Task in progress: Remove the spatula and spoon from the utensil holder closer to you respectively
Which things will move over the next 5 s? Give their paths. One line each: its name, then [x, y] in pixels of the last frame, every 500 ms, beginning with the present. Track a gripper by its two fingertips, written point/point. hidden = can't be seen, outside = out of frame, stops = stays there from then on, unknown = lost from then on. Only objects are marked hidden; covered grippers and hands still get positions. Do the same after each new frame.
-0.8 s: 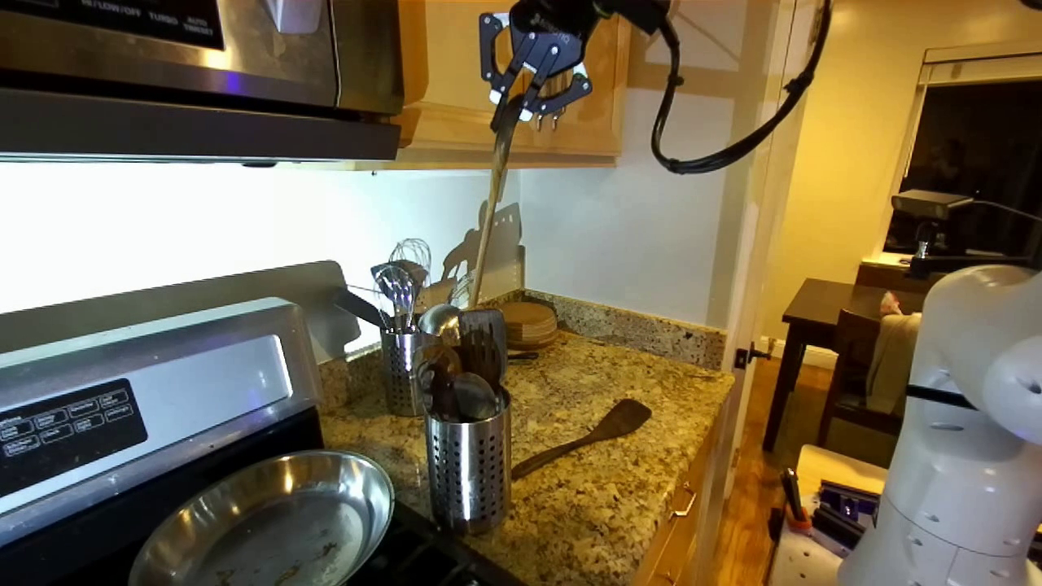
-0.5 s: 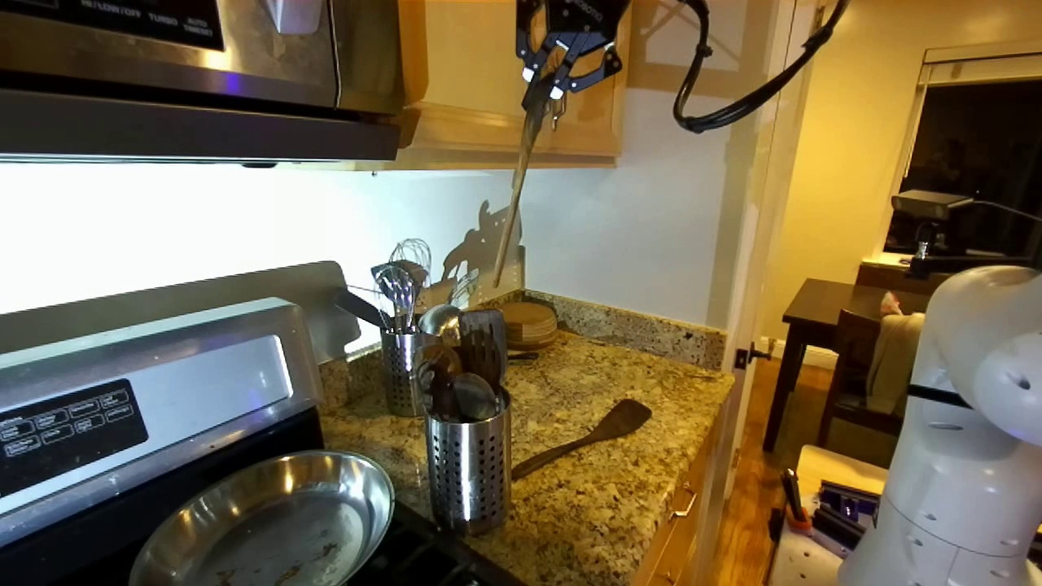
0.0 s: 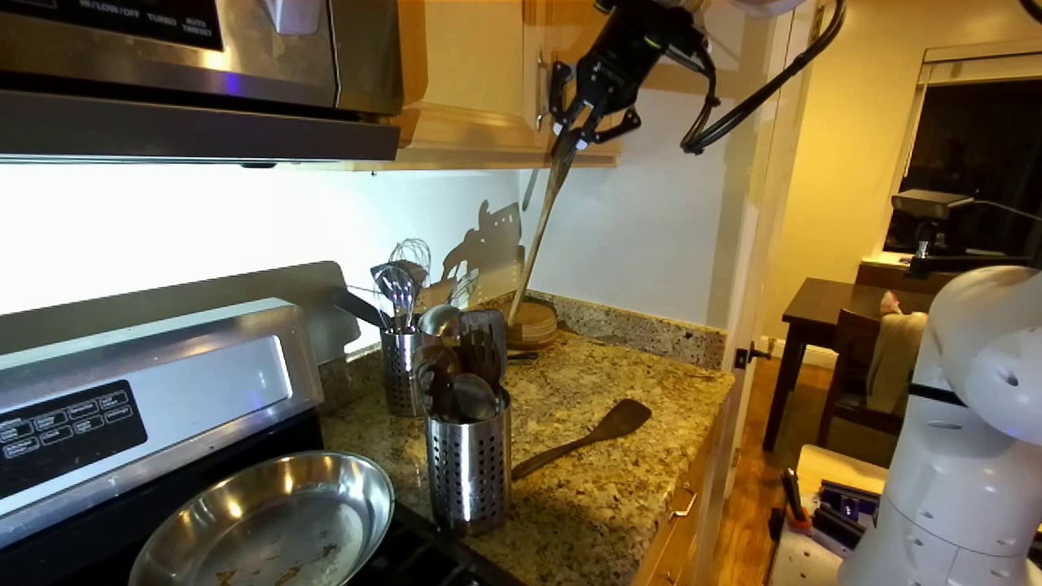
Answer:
wooden spoon: [547, 210] [549, 225] [556, 226] [570, 239] [583, 274] [586, 307] [587, 322] [588, 328] [585, 344] [580, 364] [571, 376]
gripper: [563, 163]/[555, 157] [565, 178]/[557, 172] [567, 179]/[559, 173] [589, 189]/[582, 184] [603, 232]/[598, 228] [605, 273]/[600, 270] [605, 282]/[600, 280] [608, 290]/[603, 287] [609, 316]/[606, 314] [605, 341]/[602, 339] [600, 355]/[597, 354]

